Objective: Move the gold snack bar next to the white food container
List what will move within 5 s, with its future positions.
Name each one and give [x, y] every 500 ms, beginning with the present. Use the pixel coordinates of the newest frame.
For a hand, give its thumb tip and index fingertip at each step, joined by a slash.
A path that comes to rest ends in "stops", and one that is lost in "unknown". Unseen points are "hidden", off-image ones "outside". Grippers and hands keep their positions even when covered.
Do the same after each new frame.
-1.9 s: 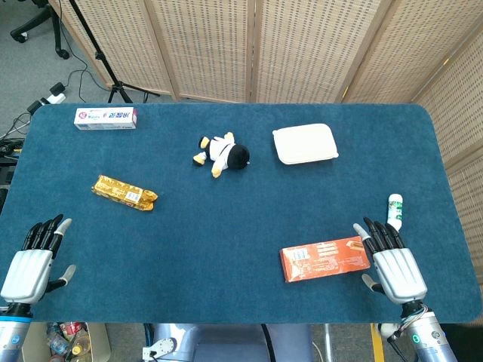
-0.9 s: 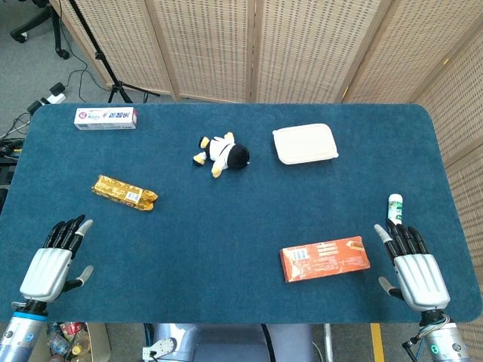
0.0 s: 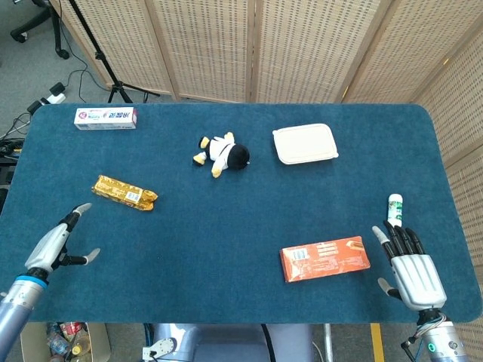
gold snack bar: [125, 193] [125, 193] [125, 193] [125, 193] [125, 193] [125, 193] [132, 197] [139, 201] [144, 203] [156, 208] [163, 212]
left robot hand: [98, 250]/[91, 204] [96, 221]/[85, 182] [85, 202]/[72, 169] [92, 195]/[79, 165] [97, 195]/[84, 168] [108, 198]/[97, 170] [119, 204]/[111, 176] [124, 214]/[117, 184] [129, 218]/[122, 188] [140, 224]/[134, 192] [145, 230]/[140, 198]

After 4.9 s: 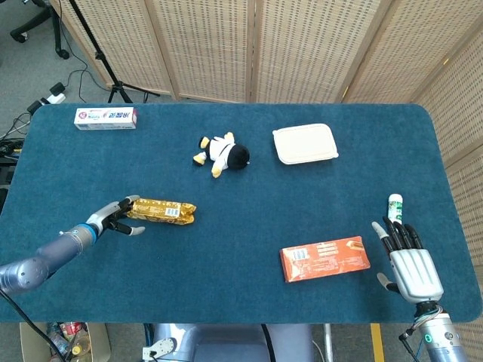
gold snack bar: [162, 211] [167, 215] [173, 219] [180, 223] [191, 226] [206, 230] [219, 233] [232, 235] [236, 236] stops
left robot hand: [144, 228]/[139, 197] [149, 233]/[144, 201] [153, 241]/[149, 209] [158, 247]/[154, 215] [168, 251]/[165, 218] [183, 257]/[180, 223] [195, 256]/[192, 223] [208, 256]/[205, 223] [199, 247]/[197, 211] [155, 234]/[154, 191] [103, 238]/[105, 192]

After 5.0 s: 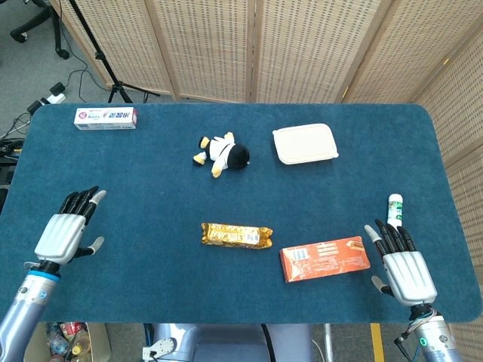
left robot hand: [103, 238]/[105, 192] [97, 267]/[101, 222] [92, 265]/[93, 220] [85, 265]/[83, 222] [87, 266]/[85, 223] [82, 257]/[78, 213] [80, 253]/[74, 209] [79, 251]/[71, 206] [78, 250]/[70, 205] [80, 251]/[72, 207] [82, 253]/[75, 209]
right robot hand: [373, 277]/[366, 225] [360, 273]/[352, 222] [320, 264]/[303, 214] [275, 265]/[260, 215] [263, 263]/[248, 214] [254, 262]/[241, 214] [246, 262]/[235, 214] [238, 260]/[228, 213] [231, 256]/[220, 210] [226, 252]/[214, 207] [226, 248]/[214, 203]

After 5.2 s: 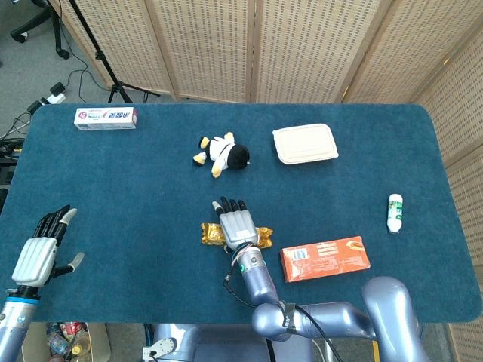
gold snack bar: [236, 236] [239, 231] [252, 222] [256, 217] [260, 211] [271, 203] [282, 195] [285, 193] stops
left robot hand: [82, 254]/[75, 210] [84, 256]/[78, 211] [86, 257]/[80, 213] [87, 258]/[81, 214] [87, 259]/[82, 215] [88, 260]/[83, 216] [88, 261]/[83, 216] [88, 261]/[82, 216] [88, 261]/[82, 216] [91, 263]/[87, 219] [87, 262]/[83, 217]
right robot hand: [226, 247]/[214, 202] [227, 238]/[215, 195] [241, 230]/[230, 187] [245, 225]/[235, 182] [249, 218]/[240, 174] [261, 210]/[253, 166] [278, 203]/[272, 160] [286, 202]/[283, 158] [295, 200]/[293, 157] [304, 204]/[303, 156] [317, 232]/[306, 182]

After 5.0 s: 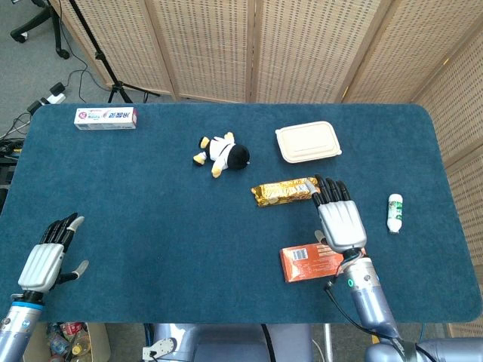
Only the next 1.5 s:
left robot hand: [87, 262]/[83, 217] [81, 261]/[76, 216] [75, 260]/[72, 215] [77, 259]/[74, 214]
right robot hand: [317, 232]/[306, 182] [346, 264]/[337, 213] [377, 261]/[370, 213] [384, 259]/[381, 210]

